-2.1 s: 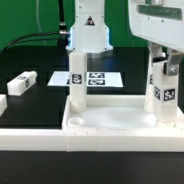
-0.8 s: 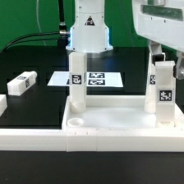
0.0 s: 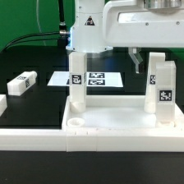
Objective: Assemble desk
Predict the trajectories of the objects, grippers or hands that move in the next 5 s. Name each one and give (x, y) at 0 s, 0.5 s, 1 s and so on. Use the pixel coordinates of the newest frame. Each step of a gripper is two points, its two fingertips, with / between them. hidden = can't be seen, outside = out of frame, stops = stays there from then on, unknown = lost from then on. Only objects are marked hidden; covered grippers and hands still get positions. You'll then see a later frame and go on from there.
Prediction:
gripper: (146, 72)/outside (148, 74)/(182, 74) (156, 74)/(174, 74) (156, 73)/(172, 76) (160, 72)/(169, 76) (165, 72)/(167, 77) (159, 70)/(170, 80) (153, 71)/(179, 79) (149, 74)/outside (154, 76)/outside (161, 76)/(179, 76)

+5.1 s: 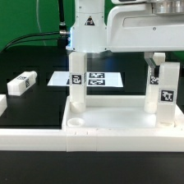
gripper: (161, 76)/(179, 76) (162, 76)/(176, 78) (168, 75)/(175, 79) (164, 73)/(179, 81) (157, 73)/outside (150, 73)/outside (151, 74)/outside (161, 74)/(179, 74) (158, 74)/(175, 76) (163, 72)/(172, 76) (157, 70)/(178, 80)

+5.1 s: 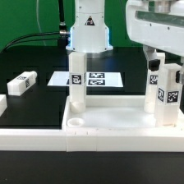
gripper: (156, 70)/(181, 80) (152, 71)/outside (150, 74)/outside (157, 76)/outside (164, 75)/(181, 73) (160, 74)/(178, 76) (162, 73)/(174, 77) (158, 73)/(175, 80) (151, 72)/outside (148, 75)/outside (151, 80)/outside

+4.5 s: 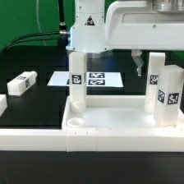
gripper: (148, 75)/outside (151, 80)/outside (161, 79)/(180, 78) (160, 79)/(178, 79) (160, 78)/(175, 81) (164, 77)/(171, 81) (170, 76)/(172, 81) (163, 74)/(179, 84) (155, 75)/outside (156, 75)/outside (161, 77)/outside

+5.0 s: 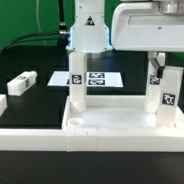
white table leg: (169, 97) (168, 97) (167, 97) (168, 97) (168, 97) (166, 97) (166, 97) (166, 97) (166, 97) (167, 96) (164, 96)
gripper: (161, 77)/outside (162, 77)/(180, 79) (160, 76)/(173, 79) (163, 75)/(171, 80) (167, 75)/(167, 79) (164, 74)/(170, 83) (155, 75)/(177, 82) (148, 73)/outside (153, 74)/outside (158, 76)/outside (155, 76)/(173, 77)

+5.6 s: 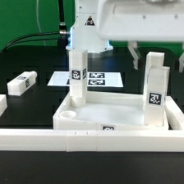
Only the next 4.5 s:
gripper: (147, 69)/(170, 70) (93, 41)/(133, 40) (74, 47)/(114, 45) (50, 54)/(88, 53) (14, 65)/(49, 64) (10, 67)/(42, 67) (9, 78)/(35, 80) (10, 78)/(35, 78) (10, 74)/(34, 75) (4, 77)/(27, 78)

